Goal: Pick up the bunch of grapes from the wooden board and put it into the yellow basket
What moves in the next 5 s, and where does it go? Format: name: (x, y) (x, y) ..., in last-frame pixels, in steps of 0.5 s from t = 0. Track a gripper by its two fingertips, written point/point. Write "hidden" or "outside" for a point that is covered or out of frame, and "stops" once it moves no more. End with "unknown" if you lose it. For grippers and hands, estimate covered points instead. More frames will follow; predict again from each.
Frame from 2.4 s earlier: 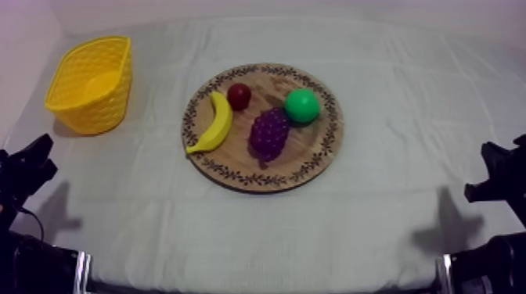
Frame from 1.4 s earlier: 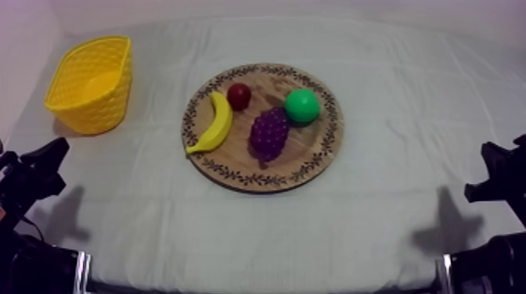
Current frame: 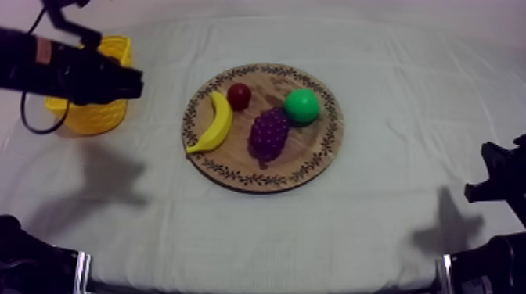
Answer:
purple bunch of grapes: (269, 136) (269, 136) (269, 136) (269, 136) (269, 136) (269, 136) (269, 136) (269, 136) (269, 136) (268, 136) (268, 121)
robot's left gripper: (135, 97)/(135, 97) (207, 77)/(207, 77) (255, 83)/(255, 83) (263, 94)/(271, 95) (245, 95)/(285, 104) (234, 98)/(296, 111) (235, 110)/(293, 125) (241, 116)/(295, 131) (241, 120)/(293, 134) (248, 124)/(284, 134) (250, 115)/(286, 126)

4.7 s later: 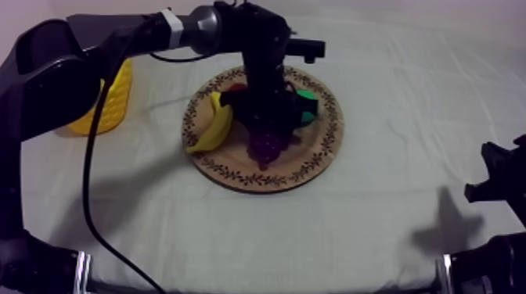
purple bunch of grapes: (268, 136) (268, 110) (254, 84) (199, 58) (149, 46) (104, 38) (93, 44) (90, 55) (88, 65) (91, 78) (95, 88)
robot's left gripper: (248, 126)/(284, 136) (249, 98)/(287, 109) (237, 67)/(279, 75) (182, 51)/(220, 54) (118, 43)/(152, 41) (86, 40)/(117, 35) (71, 40)/(101, 33) (71, 51)/(101, 44) (76, 68)/(106, 63) (72, 82)/(110, 75) (64, 78)/(107, 68)

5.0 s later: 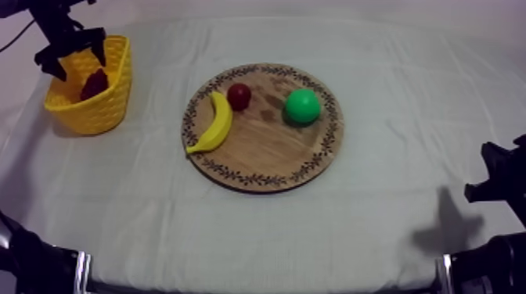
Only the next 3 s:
robot's left gripper: (64, 78)/(107, 68) (57, 65)/(94, 57) (50, 71)/(65, 68) (52, 89)/(52, 89) (63, 135)/(64, 135) (67, 161)/(67, 161) (60, 152)/(60, 152)

